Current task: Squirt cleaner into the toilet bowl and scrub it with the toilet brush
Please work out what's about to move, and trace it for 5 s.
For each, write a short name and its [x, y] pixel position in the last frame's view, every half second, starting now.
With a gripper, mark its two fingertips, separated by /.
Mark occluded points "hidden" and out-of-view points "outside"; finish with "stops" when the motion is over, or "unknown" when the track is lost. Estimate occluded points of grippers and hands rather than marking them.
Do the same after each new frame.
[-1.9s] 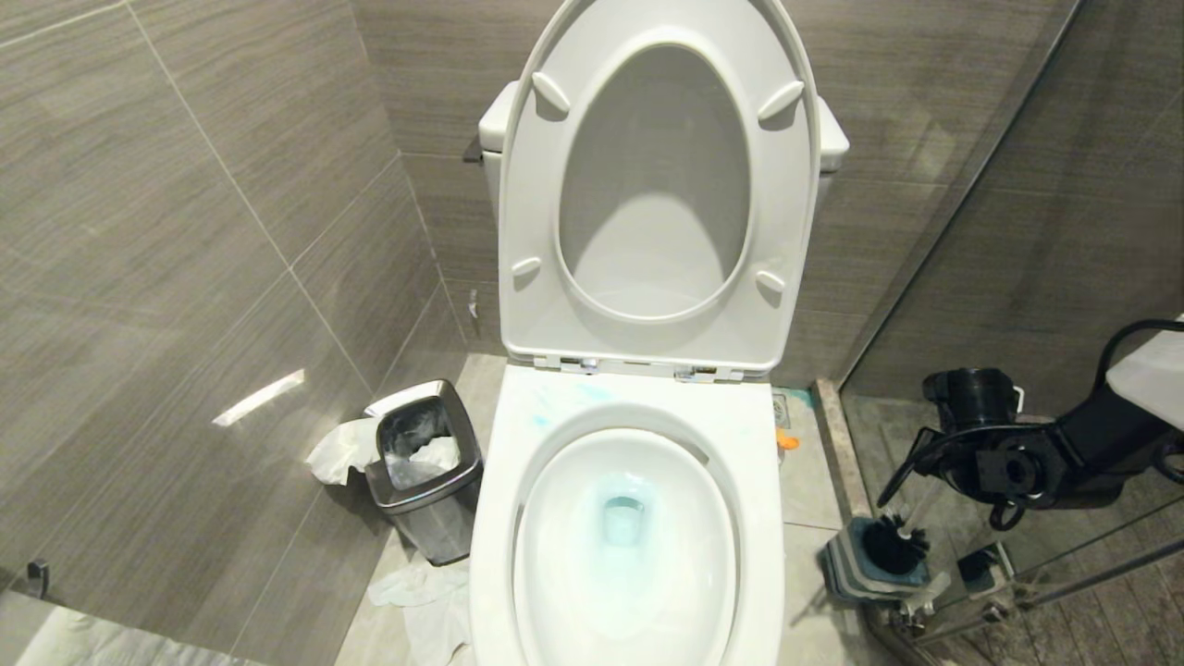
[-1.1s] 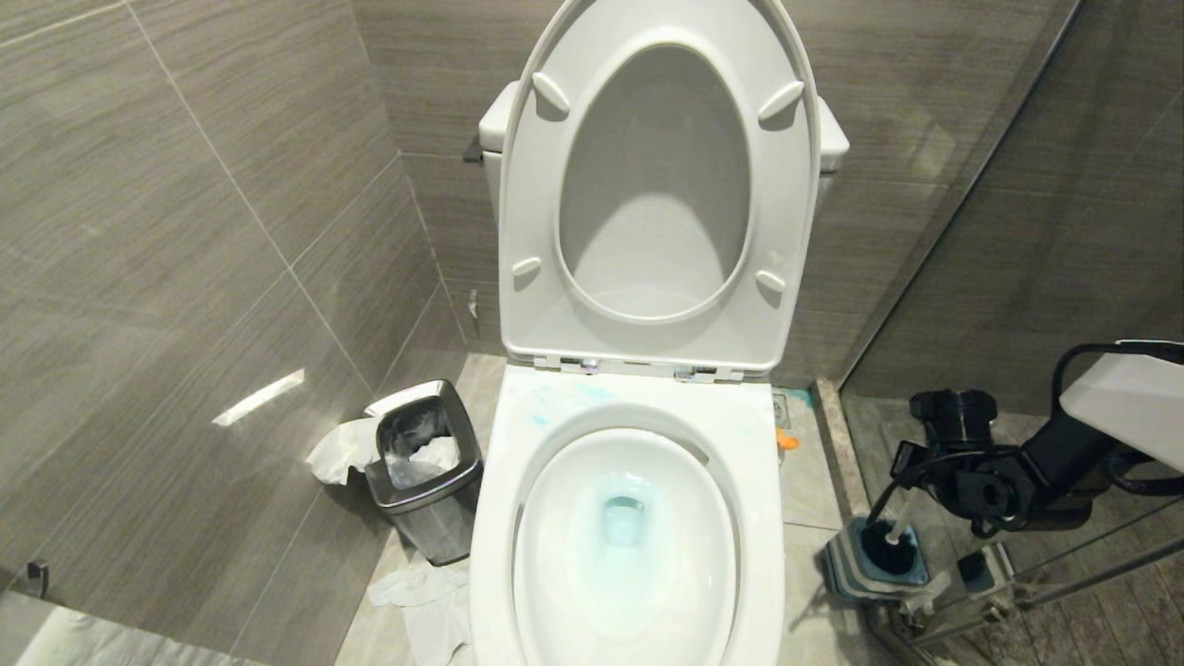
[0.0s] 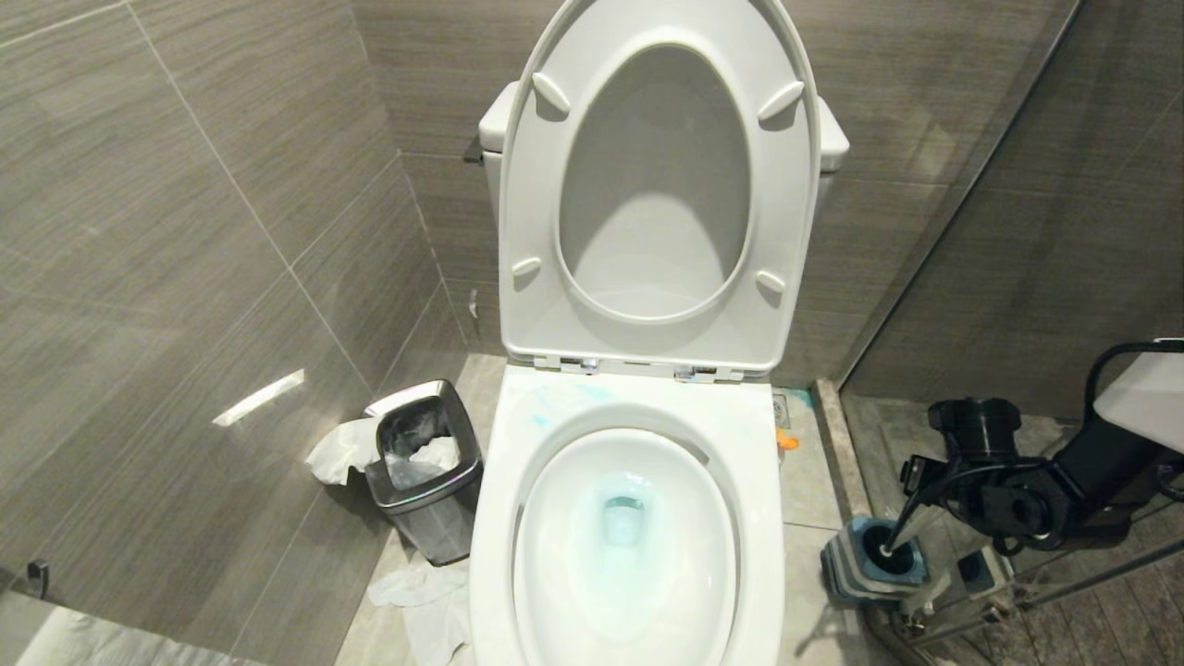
robot's right gripper: [913, 472]/[984, 493] [930, 493]/[1021, 518] [981, 433]/[1048, 445] [1051, 414]/[1053, 414] [1136, 355]/[1139, 355] outside outside outside outside outside outside

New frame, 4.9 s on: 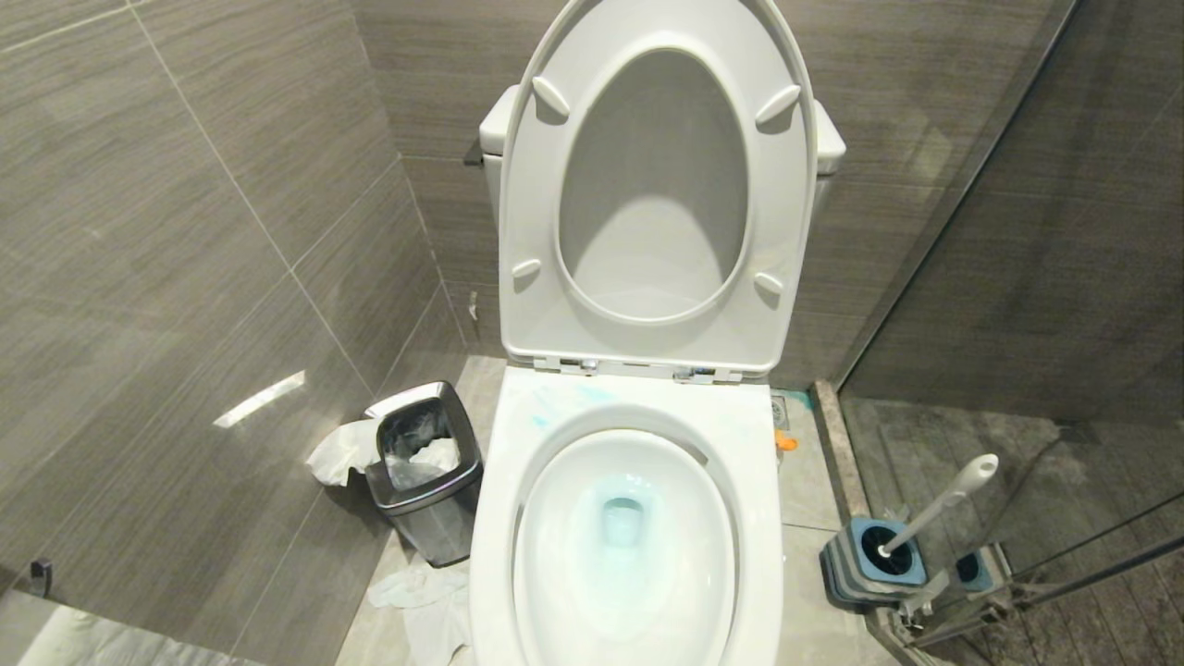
robot's left gripper: outside outside outside outside outside outside outside outside [360, 24]/[363, 25] [358, 37]/[360, 37] [365, 85]/[368, 86]

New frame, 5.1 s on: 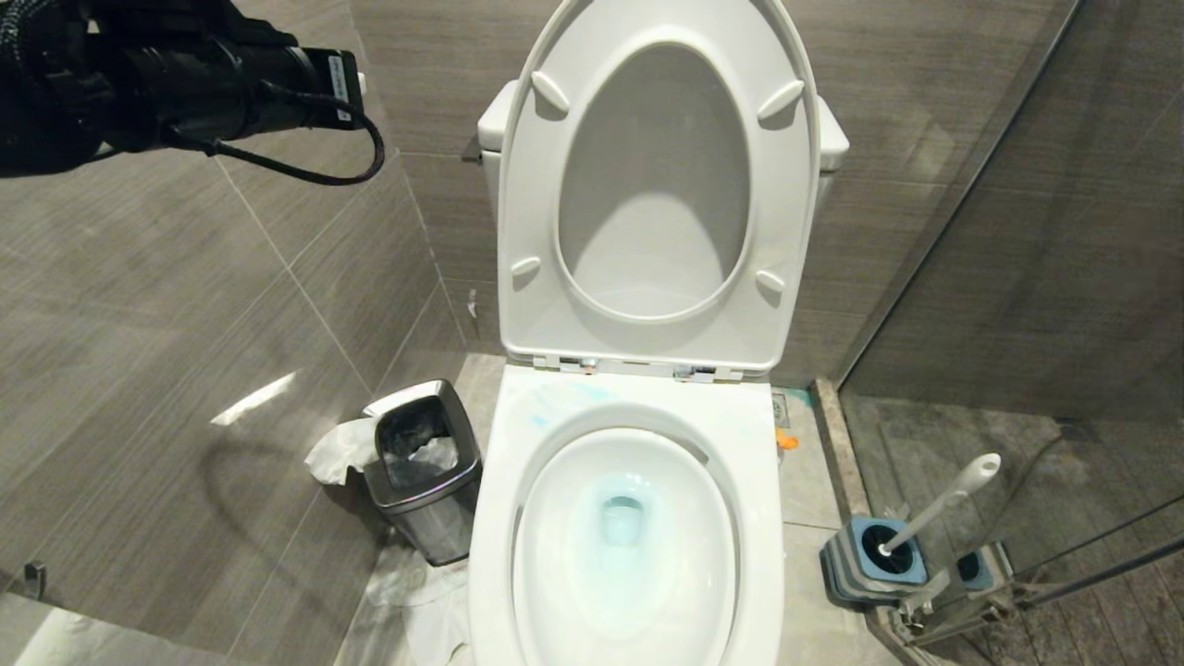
white-handled toilet brush: [932, 512] [944, 502] [960, 488] [980, 477] stops
chrome flush lever: [474, 155] [461, 123] [442, 78] [416, 22] [416, 22] [416, 22] [416, 22] [418, 28] hidden hidden hidden
white toilet lid and seat: [657, 178] [663, 157] [673, 129] [686, 104] stops
robot's left gripper: [361, 81]/[363, 81] [358, 40]/[360, 40] outside outside outside outside outside [438, 32]/[440, 32] [455, 74]/[457, 74] [462, 95]/[464, 95] [462, 97]/[464, 97]

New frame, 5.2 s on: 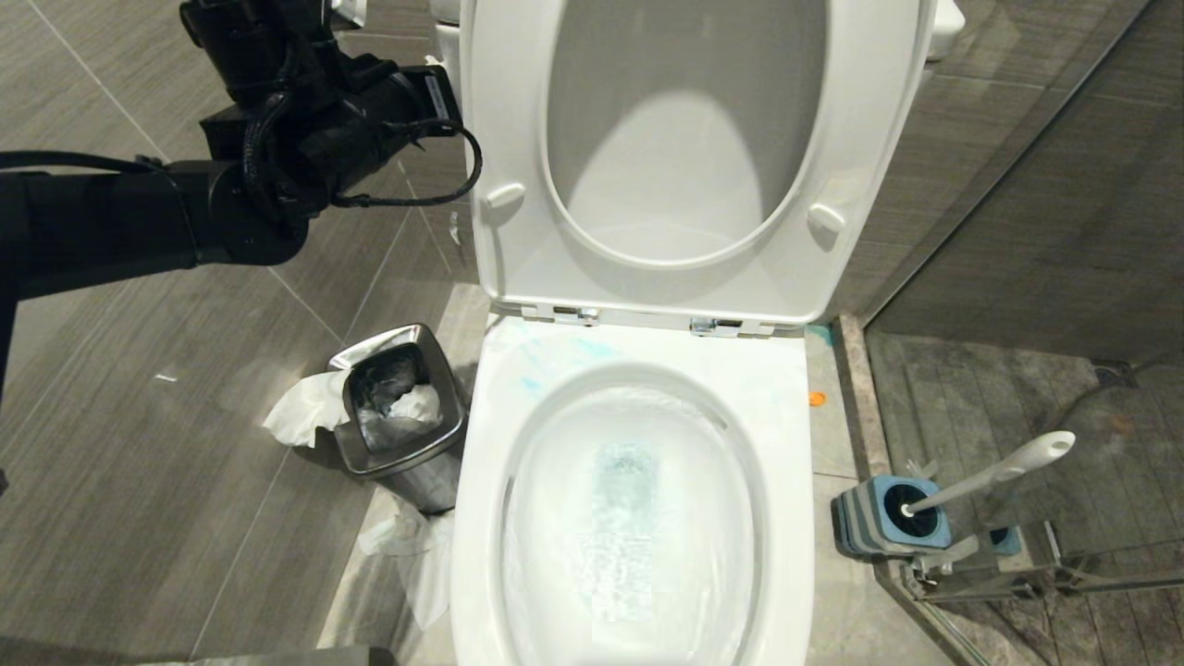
robot's left gripper: [459, 94]/[461, 94] [449, 75]/[451, 75] outside outside outside outside outside outside outside outside outside

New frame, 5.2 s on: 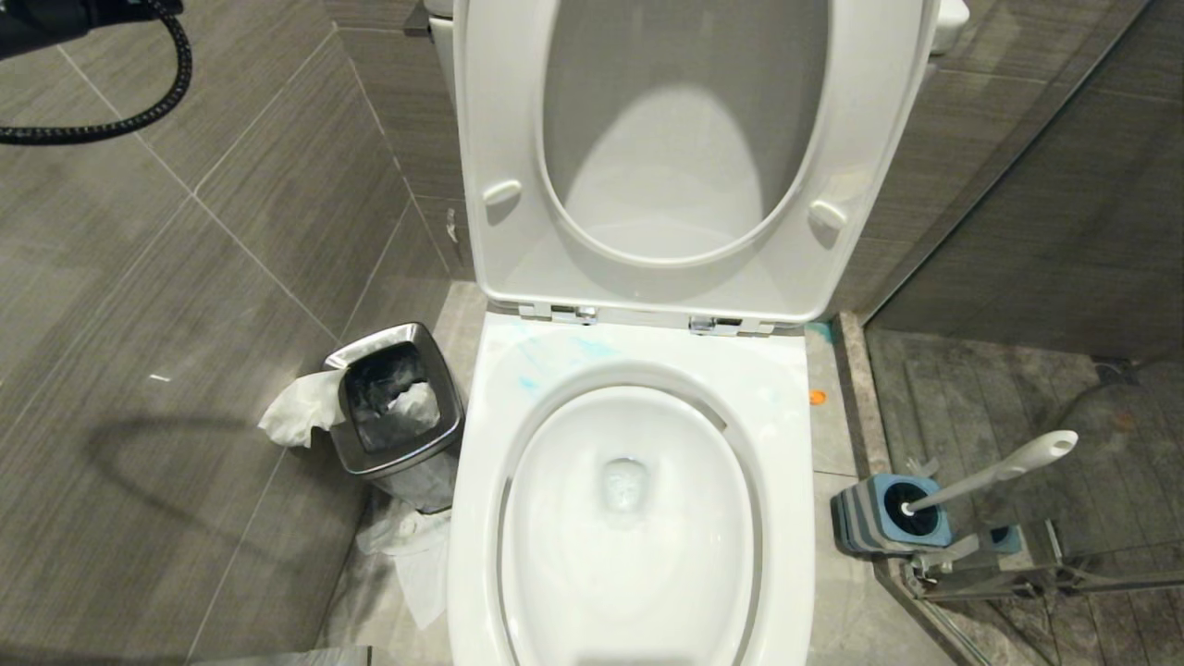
robot's left gripper: outside outside outside outside outside outside outside outside outside [452, 6]/[454, 5] [464, 42]/[466, 42]

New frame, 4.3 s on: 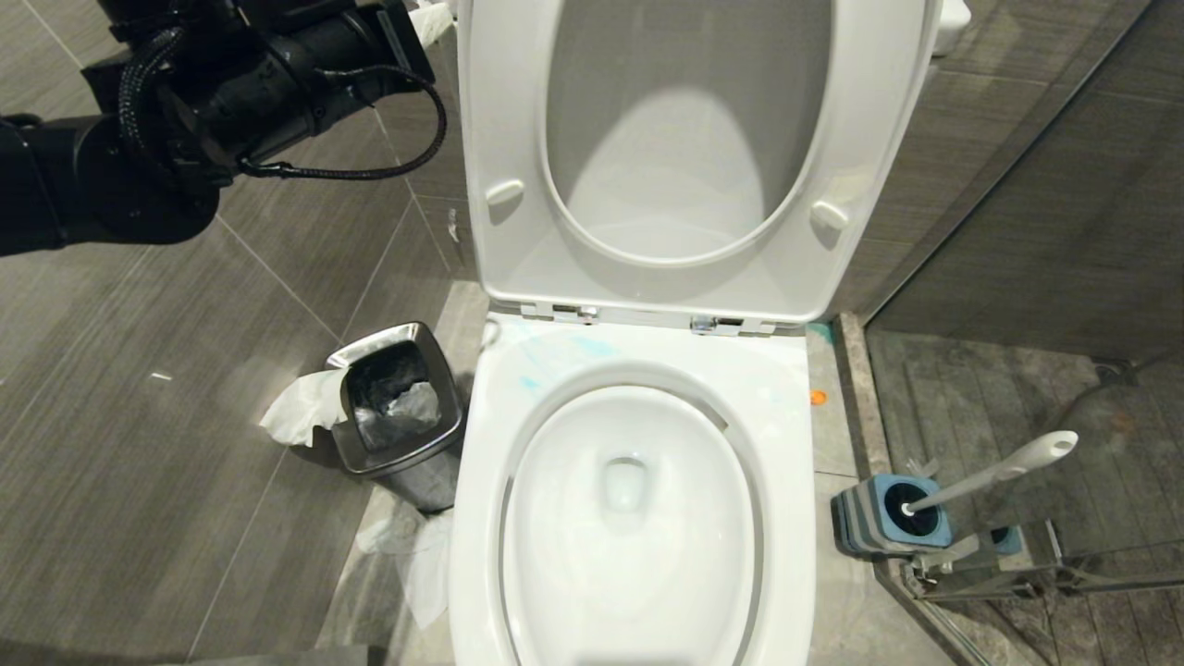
robot's left gripper: [454, 17]/[456, 17] [450, 12]/[452, 12] [477, 62]/[479, 62] [484, 71]/[485, 71] [503, 99]/[505, 99] [500, 96]/[501, 96] [447, 7]/[449, 6] outside outside outside outside

